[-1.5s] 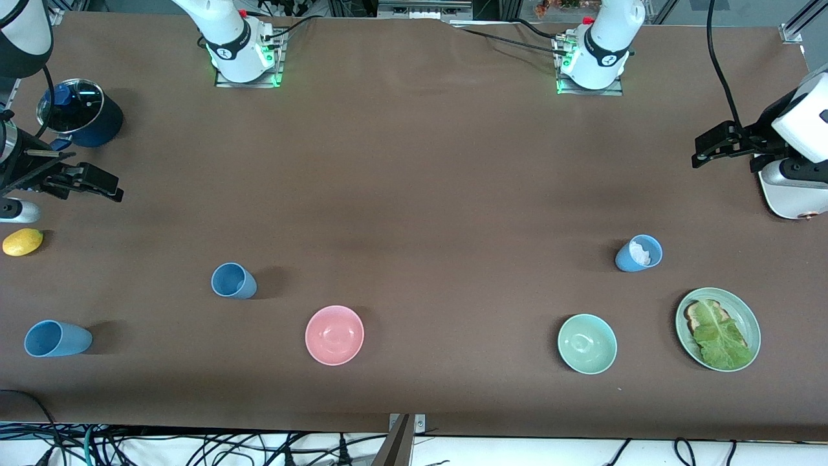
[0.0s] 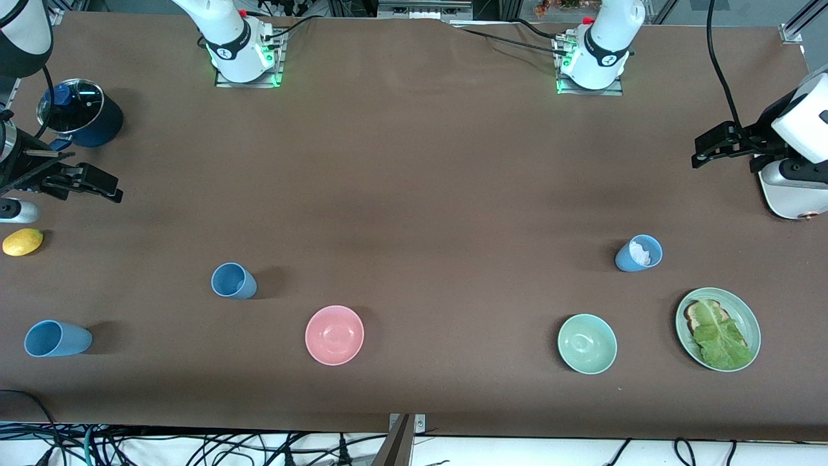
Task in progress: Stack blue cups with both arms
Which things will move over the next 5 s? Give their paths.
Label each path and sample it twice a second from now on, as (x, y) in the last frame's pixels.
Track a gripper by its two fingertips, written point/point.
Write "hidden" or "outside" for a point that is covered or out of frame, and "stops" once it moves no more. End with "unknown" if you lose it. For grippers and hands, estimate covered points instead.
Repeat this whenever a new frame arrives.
robot's left gripper: (695, 162)/(749, 167) (694, 163)/(749, 167) (694, 164)/(748, 168) (691, 167)/(744, 171) (691, 168)/(744, 173) (690, 168)/(743, 173) (692, 170)/(744, 174) (740, 173)/(792, 176) (706, 192)/(752, 196) (677, 212)/(718, 215) (662, 221)/(701, 223)

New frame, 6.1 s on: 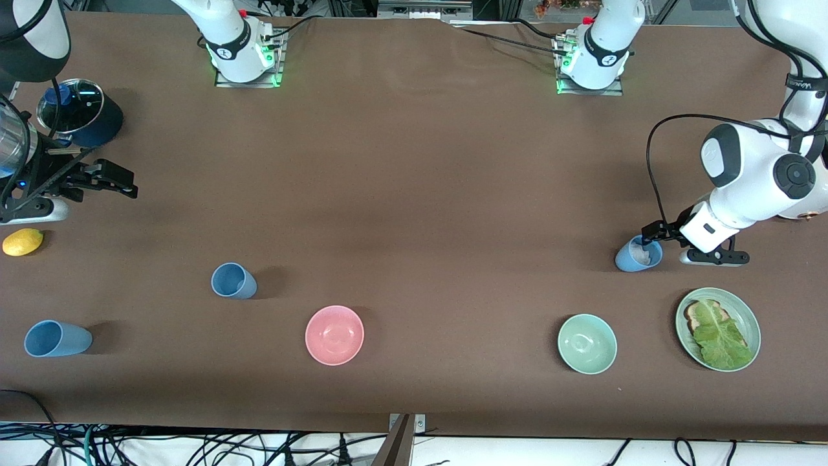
blue cup with white contents: (639, 254) (639, 254) (639, 254) (642, 251) (645, 248) (667, 231) (680, 213) (635, 205) (543, 187) (465, 179) (445, 201)
robot's left gripper: (646, 242)/(681, 243) (641, 249)/(676, 250) (638, 252)/(670, 254) (649, 255)/(656, 255) (654, 255)/(656, 255) (690, 227)/(693, 228) (706, 217)/(708, 217) (656, 209)/(659, 209) (559, 187)/(562, 187) (470, 167)/(473, 166) (462, 198)/(464, 197)
robot's right gripper: (83, 197)/(133, 193) (87, 198)/(136, 194) (88, 198)/(137, 194) (88, 198)/(137, 194) (94, 198)/(142, 194) (98, 200)/(146, 195) (113, 219)/(159, 214) (144, 251)/(186, 246) (158, 262)/(200, 257) (167, 271)/(207, 265) (174, 280)/(212, 276)

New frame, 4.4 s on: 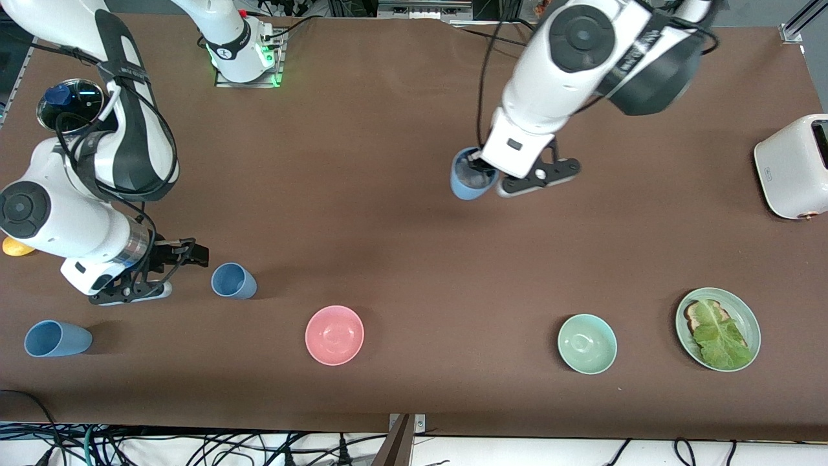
blue cup with white contents: (472, 175) (448, 192) (439, 225) (430, 240) (422, 246) (421, 251) stops
empty blue cup: (233, 281) (233, 281) (233, 281) (233, 281) (233, 281) (232, 282) (231, 282) (229, 280) (225, 272) (246, 260) (293, 245)
robot's left gripper: (488, 171)/(491, 170) (465, 187)/(467, 186) (453, 220)/(456, 219) (444, 236)/(446, 235) (431, 238)/(433, 237) (434, 247)/(436, 246) (434, 247)/(436, 246) (424, 252)/(446, 242) (417, 254)/(450, 242) (426, 240)/(465, 229) (456, 210)/(501, 199)
robot's right gripper: (163, 268)/(204, 262) (173, 278)/(211, 274) (182, 287)/(218, 283) (190, 287)/(221, 283) (200, 286)/(218, 284) (211, 285)/(213, 284) (212, 285)/(214, 285) (209, 283)/(211, 283) (197, 276)/(199, 276) (221, 263)/(223, 263) (270, 246)/(272, 246)

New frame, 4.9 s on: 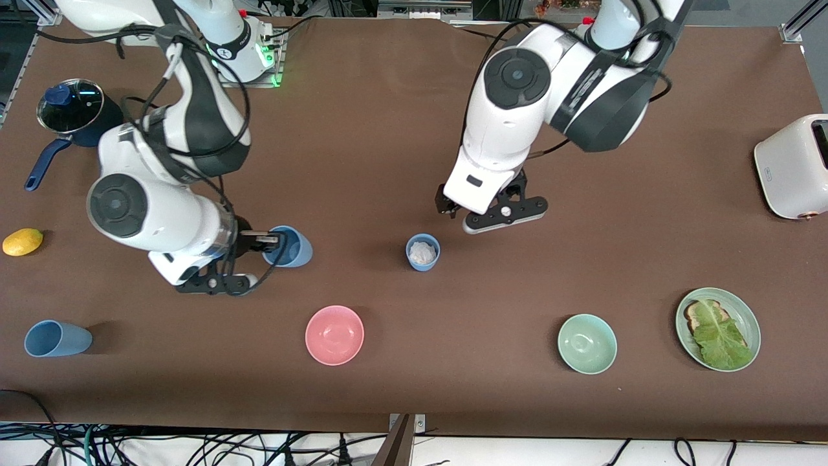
empty blue cup: (287, 247) (341, 229) (380, 220) (398, 222) (416, 224) (421, 226) (422, 229) (422, 232) (422, 237) (423, 242) (422, 247)
robot's left gripper: (452, 213)/(497, 202) (512, 216)/(561, 202) (625, 239)/(674, 221) (732, 241)/(786, 228) (744, 197)/(806, 191) (733, 156)/(791, 151) (728, 155)/(785, 150) stops
robot's right gripper: (264, 248)/(266, 248) (316, 228)/(318, 228) (376, 210)/(378, 211) (395, 210)/(397, 210) (400, 216)/(402, 216) (404, 218)/(406, 219) (405, 219)/(407, 219) (403, 222)/(405, 222) (402, 228)/(404, 228) (403, 234)/(405, 235) (395, 233)/(411, 238)

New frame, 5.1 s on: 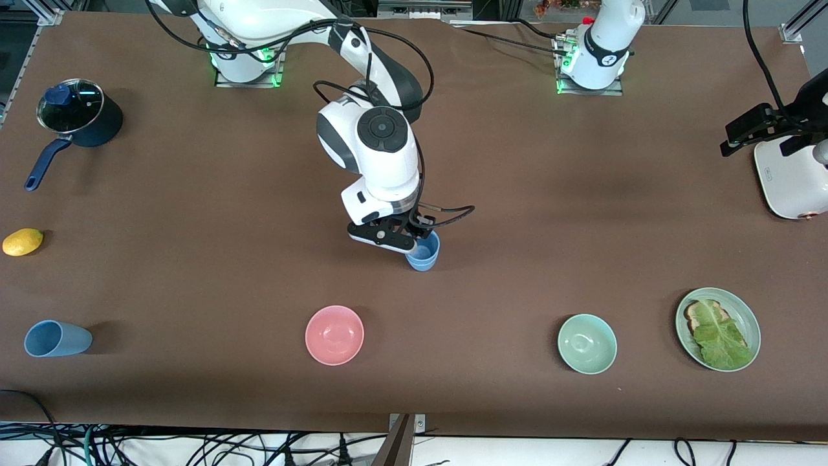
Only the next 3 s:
robot's right gripper: (392, 233)/(413, 239) (341, 235)/(379, 243) (236, 219)/(284, 223) (113, 182)/(164, 184) (86, 179)/(137, 178) stops

